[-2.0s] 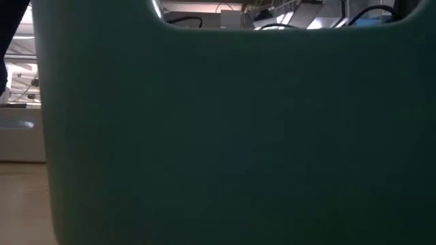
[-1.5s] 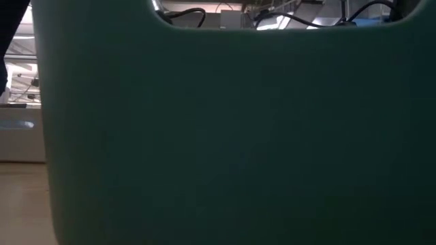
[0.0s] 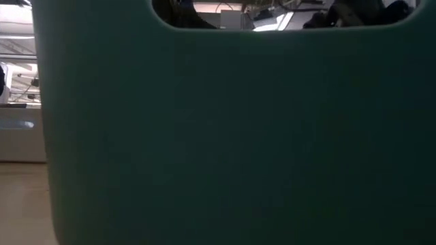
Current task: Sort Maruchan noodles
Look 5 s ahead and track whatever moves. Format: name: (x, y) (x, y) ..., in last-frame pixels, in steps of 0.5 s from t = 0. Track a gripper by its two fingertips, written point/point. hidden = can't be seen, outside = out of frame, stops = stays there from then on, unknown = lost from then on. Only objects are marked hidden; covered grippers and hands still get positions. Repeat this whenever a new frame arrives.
black and pink noodle packet: hidden (283, 39) (271, 37) (238, 27) (235, 28) (232, 29) (230, 37) (231, 41) hidden hidden hidden
left gripper: (228, 35)/(191, 44) (230, 35)/(198, 44) (242, 29)/(211, 39) (237, 27)/(221, 33) (231, 27)/(219, 33) (224, 28)/(216, 33) (210, 31)/(204, 35) (208, 33)/(203, 37) (208, 35)/(202, 39) (206, 40)/(199, 43) (206, 41)/(199, 44)
right gripper: (300, 58)/(304, 60) (292, 33)/(296, 35) (279, 30)/(283, 33) (242, 24)/(247, 27) (239, 23)/(244, 26) (236, 22)/(241, 25) (258, 27)/(276, 15) (244, 20)/(253, 7) (233, 25)/(238, 16) (225, 31)/(236, 31) (225, 35)/(235, 36)

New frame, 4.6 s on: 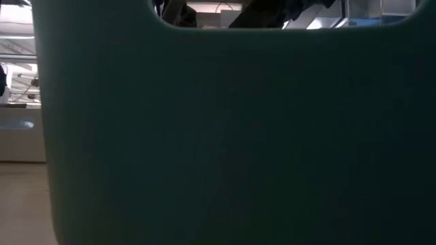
left gripper: (206, 41)/(199, 44) (206, 41)/(199, 44) (206, 41)/(199, 44) (206, 41)/(199, 44) (204, 43)/(194, 46) (203, 44)/(191, 48) outside outside outside outside outside
right gripper: (223, 33)/(235, 34) (225, 35)/(235, 37) (227, 38)/(235, 39) (228, 41)/(235, 42) (223, 33)/(235, 39) (219, 29)/(235, 37) outside outside outside outside outside

